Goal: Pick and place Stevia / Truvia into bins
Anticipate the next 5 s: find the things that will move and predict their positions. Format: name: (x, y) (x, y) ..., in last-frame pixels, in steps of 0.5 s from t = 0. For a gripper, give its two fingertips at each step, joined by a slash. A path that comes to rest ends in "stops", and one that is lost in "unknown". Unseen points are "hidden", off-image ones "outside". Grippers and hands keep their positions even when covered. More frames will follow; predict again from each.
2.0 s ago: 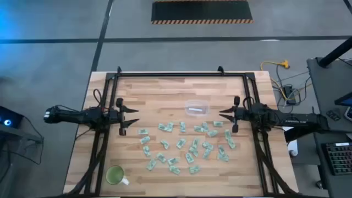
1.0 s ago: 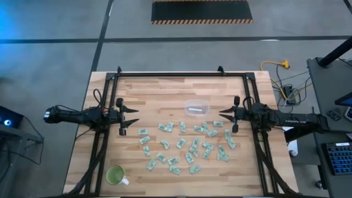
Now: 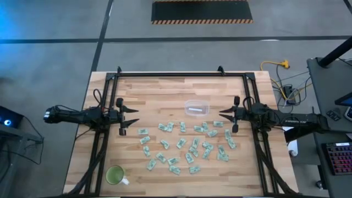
robot's left gripper: (139, 113)/(140, 119) (139, 113)/(140, 119) (139, 113)/(140, 119) (139, 113)/(140, 119) (139, 113)/(140, 119) (139, 112)/(139, 118) (134, 100)/(137, 106) (136, 102)/(138, 109) (147, 99)/(149, 106) (157, 99)/(160, 107) (155, 98)/(158, 106)
robot's right gripper: (219, 114)/(219, 113) (219, 114)/(219, 113) (219, 114)/(219, 113) (219, 114)/(219, 113) (219, 114)/(219, 112) (220, 111)/(220, 109) (220, 111)/(220, 109) (221, 109)/(221, 108) (222, 107)/(222, 106) (235, 103)/(235, 101) (232, 98)/(232, 96)

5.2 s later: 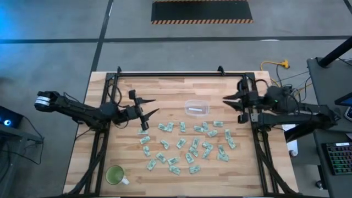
green sweetener packet: (218, 124) hidden (218, 124) (218, 124) (218, 124) (218, 124) (218, 124) hidden hidden (198, 108) hidden
robot's left gripper: (156, 100)/(158, 107) (158, 107)/(160, 114) (157, 112)/(158, 119) (159, 114)/(160, 120) stops
robot's right gripper: (221, 101)/(221, 99) (203, 113)/(203, 111) (213, 117)/(213, 115) (219, 122)/(219, 120) (218, 124)/(219, 122) (218, 124)/(218, 122) (219, 125)/(219, 124) (219, 124)/(219, 124) (210, 119)/(210, 119) (199, 108)/(199, 108) (197, 106)/(198, 104)

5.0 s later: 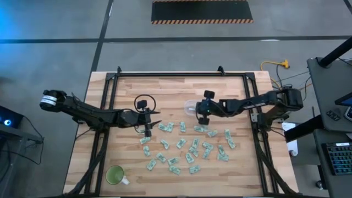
green sweetener packet: (163, 127) (163, 127) (163, 127) (163, 127) (163, 127) (163, 128) (164, 129) (170, 124) (181, 117) (191, 109) (192, 109)
robot's left gripper: (160, 113)/(161, 120) (165, 124)/(165, 130) (163, 122)/(163, 128) (162, 125)/(162, 126) (162, 126)/(162, 127) (163, 125)/(163, 128) (162, 129)/(163, 130) (167, 126)/(167, 126) (181, 114)/(181, 114) (192, 108)/(192, 108) (192, 103)/(193, 107)
robot's right gripper: (197, 106)/(198, 104) (197, 110)/(198, 108) (198, 118)/(198, 116) (200, 120)/(200, 118) (200, 120)/(200, 118) (200, 120)/(200, 119) (200, 120)/(200, 119) (200, 120)/(200, 119) (201, 120)/(201, 119) (202, 120)/(202, 118) (205, 120)/(205, 119)

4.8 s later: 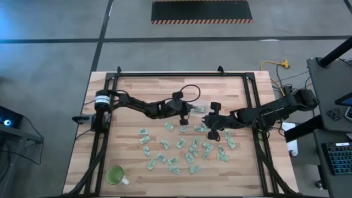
green sweetener packet: hidden (212, 133) (212, 133) (212, 133) (211, 134) (206, 119) (202, 107) (201, 105) stops
robot's left gripper: (192, 105)/(192, 106) (191, 103)/(193, 109) (179, 107)/(180, 113) (172, 109)/(173, 115) (167, 115)/(167, 121) (158, 119)/(159, 125) (164, 119)/(165, 125) (165, 119)/(165, 124) (168, 123)/(168, 129) (169, 121)/(169, 127) (169, 125)/(169, 127)
robot's right gripper: (202, 120)/(203, 118) (212, 130)/(212, 129) (212, 134)/(212, 132) (213, 135)/(213, 132) (211, 133)/(211, 133) (203, 117)/(203, 117) (201, 105)/(201, 105) (202, 105)/(203, 103) (199, 121)/(199, 118) (201, 131)/(200, 129) (201, 133)/(201, 131)

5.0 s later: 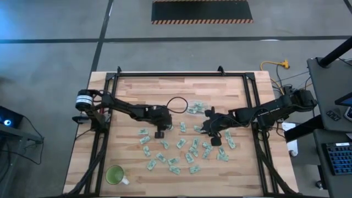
green sweetener packet: (169, 127) (177, 120) (186, 114) (195, 107) (194, 108) (192, 109) stops
robot's left gripper: (169, 125)/(169, 127) (175, 119)/(175, 119) (189, 107)/(189, 107) (194, 105)/(194, 105) (193, 102)/(194, 107) (189, 101)/(190, 107) (187, 103)/(187, 108) stops
robot's right gripper: (201, 133)/(201, 131) (201, 133)/(201, 131) (206, 131)/(206, 129) (206, 131)/(206, 129) (210, 131)/(210, 129) (224, 132)/(225, 131) (226, 133)/(227, 132) (228, 132)/(228, 131) stops

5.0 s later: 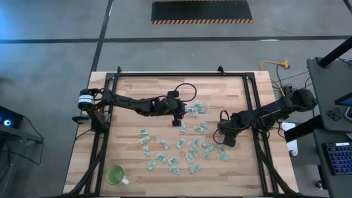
green sweetener packet: hidden hidden (205, 125) (202, 105) (201, 107) stops
green sweetener packet: (183, 127) (183, 127) (183, 127) (183, 127) (183, 127) (183, 127) (183, 127) (183, 127) (183, 127) (183, 124) (189, 113)
robot's left gripper: (186, 105)/(187, 110) (186, 105)/(187, 111) (174, 110)/(175, 116) (171, 119)/(171, 125) (171, 122)/(170, 128) (180, 125)/(180, 131) (183, 123)/(182, 128) (183, 125)/(183, 130) (182, 126)/(182, 129) (183, 126)/(183, 127) (192, 115)/(192, 115)
robot's right gripper: (229, 134)/(230, 132) (226, 131)/(226, 131) (203, 120)/(203, 120) (203, 105)/(203, 105) (201, 106)/(201, 104) (201, 109)/(202, 105) (203, 120)/(203, 116) (204, 126)/(204, 122) stops

